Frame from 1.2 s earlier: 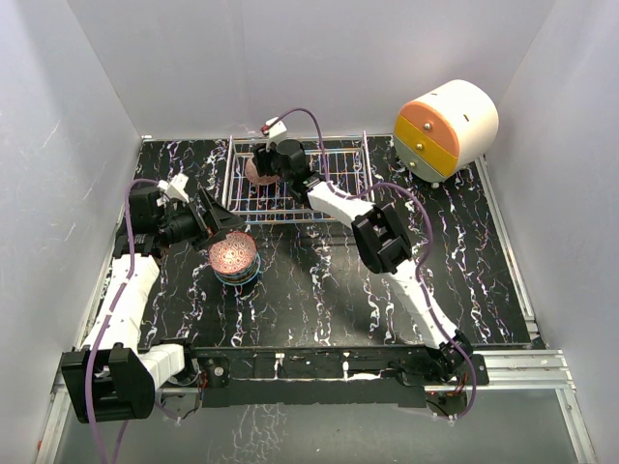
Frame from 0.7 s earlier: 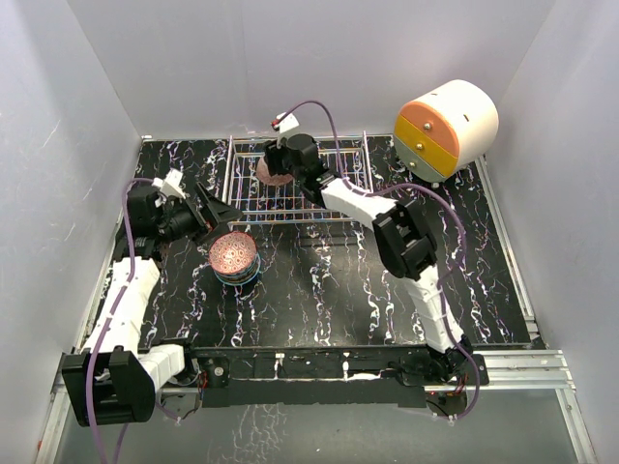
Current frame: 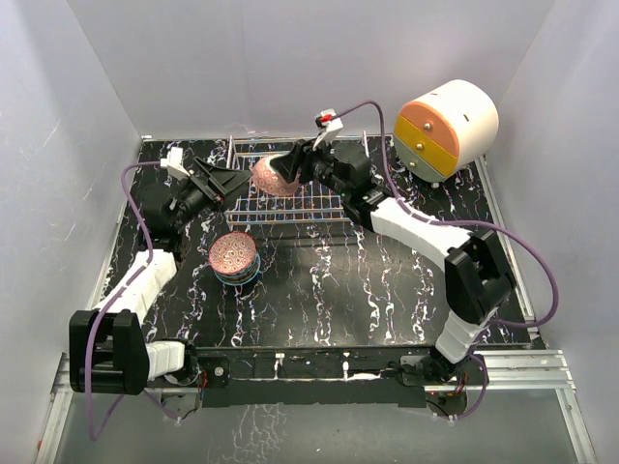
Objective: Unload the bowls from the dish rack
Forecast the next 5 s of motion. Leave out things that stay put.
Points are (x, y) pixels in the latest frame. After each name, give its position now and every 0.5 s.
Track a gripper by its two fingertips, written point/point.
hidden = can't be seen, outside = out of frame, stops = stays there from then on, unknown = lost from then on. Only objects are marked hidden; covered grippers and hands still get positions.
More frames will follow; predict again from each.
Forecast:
pink patterned bowl with floral interior: (275, 176) (267, 175) (259, 173) (255, 189) (235, 236) (231, 249) (231, 251) stops
robot's left gripper: (246, 186)/(251, 172) (257, 174)/(256, 167) (254, 165)/(253, 165) (257, 175)/(257, 175) (245, 214)/(247, 214) (239, 235)/(240, 235) (243, 243)/(244, 244) (249, 248)/(250, 249) (248, 254)/(251, 255) (239, 251)/(261, 258) (237, 225)/(273, 232)
robot's right gripper: (273, 159)/(286, 155) (271, 160)/(280, 157) (269, 159)/(278, 156) (285, 156)/(302, 153) (309, 169)/(329, 168) (311, 176)/(331, 176) (313, 179)/(334, 179) (317, 184)/(338, 184) (320, 185)/(340, 185) stops

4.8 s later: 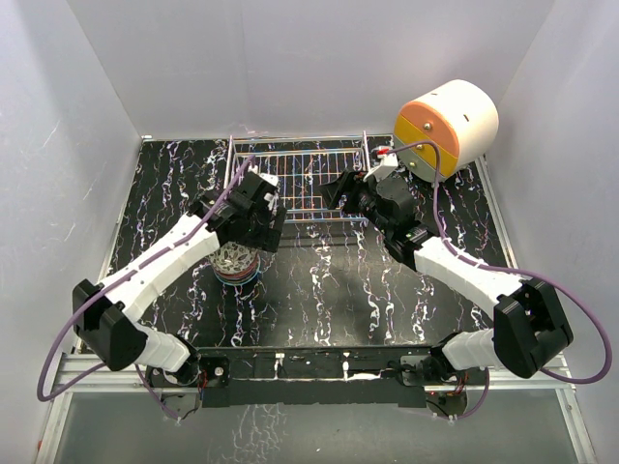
robot's left gripper: (243, 237)/(272, 245) (190, 196)/(226, 190) (175, 211)/(206, 197) (174, 226)/(205, 211) (172, 225)/(203, 209) (163, 250)/(192, 234) (174, 247)/(204, 240) (184, 238)/(214, 236) stops
robot's right gripper: (320, 186)/(341, 186) (347, 181)/(371, 182) (391, 192)/(417, 197) (403, 237)/(432, 242) (417, 233)/(451, 241) (411, 228)/(445, 232) stops

